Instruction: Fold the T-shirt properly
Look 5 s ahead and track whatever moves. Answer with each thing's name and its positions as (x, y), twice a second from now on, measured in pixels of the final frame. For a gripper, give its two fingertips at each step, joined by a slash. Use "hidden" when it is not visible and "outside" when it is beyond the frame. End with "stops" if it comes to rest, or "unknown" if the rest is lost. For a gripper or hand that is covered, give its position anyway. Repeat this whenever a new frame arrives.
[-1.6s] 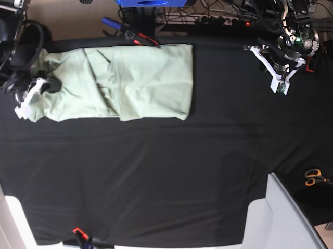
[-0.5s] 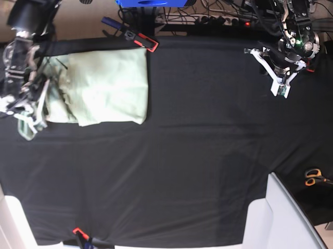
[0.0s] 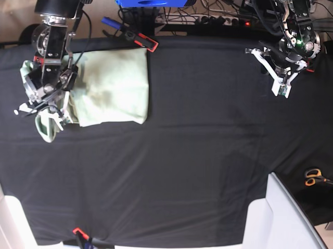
pale green T-shirt: (91, 89) (93, 90) (96, 91) (101, 91) (102, 91) (104, 91) (107, 91) (108, 90) (109, 90) (113, 89) (116, 88)
robot's left gripper: (263, 67)/(263, 67) (263, 67)/(262, 67) (266, 62)/(265, 61) (272, 53)/(271, 53) stops
robot's right gripper: (50, 96)/(46, 98) (50, 102)/(46, 104) (64, 108)/(60, 109) (78, 107)/(74, 109) (85, 100)/(81, 101) (100, 97)/(96, 98) (106, 96)/(102, 98) (109, 94)/(105, 96) (117, 90)/(108, 93) (143, 88)/(111, 98) (156, 102)/(119, 112)

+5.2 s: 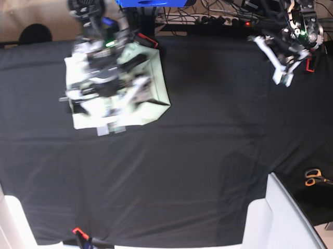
pale green T-shirt: (117, 88) (117, 88) (117, 88) (117, 88) (114, 88) (112, 88) (117, 87) (134, 92) (153, 104) (168, 127) (161, 127)
robot's left gripper: (264, 55)/(263, 55) (206, 74)/(191, 74) (176, 74)/(162, 75) (153, 76)/(138, 77) (135, 78)/(119, 76) (128, 75)/(125, 75) (129, 78)/(126, 78) (162, 93)/(159, 92) (180, 118)/(178, 114) (186, 142)/(185, 138) (164, 140)/(163, 135)
robot's right gripper: (132, 108)/(95, 113) (65, 103)/(32, 104) (57, 96)/(25, 96) (58, 92)/(26, 93) stops

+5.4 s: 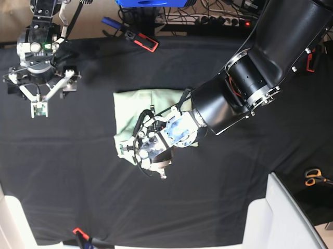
pale green T-shirt: (155, 127) (149, 127) (148, 129) (150, 131) stops
robot's left gripper: (164, 138)/(164, 134) (156, 140)/(155, 136) (157, 141)/(157, 137) (162, 145)/(160, 136) (168, 176)/(165, 148) (162, 206)/(152, 189) (191, 140)/(191, 139) (177, 108)/(176, 108) (182, 90)/(182, 89) (187, 112)/(186, 112) (177, 97)/(176, 97)
robot's right gripper: (61, 94)/(30, 94) (61, 96)/(30, 96) (61, 99)/(29, 99) (61, 97)/(29, 98) (61, 97)/(30, 97) (62, 97)/(30, 97) (54, 92)/(40, 92) (48, 86)/(47, 86) stops

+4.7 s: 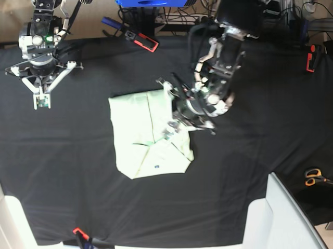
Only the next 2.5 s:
robot's left gripper: (175, 110)/(174, 110) (181, 95)/(181, 95) (215, 101)/(215, 101) (223, 13)/(223, 12) outside (199, 3)/(199, 3)
robot's right gripper: (48, 85)/(47, 85) (48, 85)/(47, 85) (61, 91)/(60, 91) (45, 26)/(45, 27) outside outside

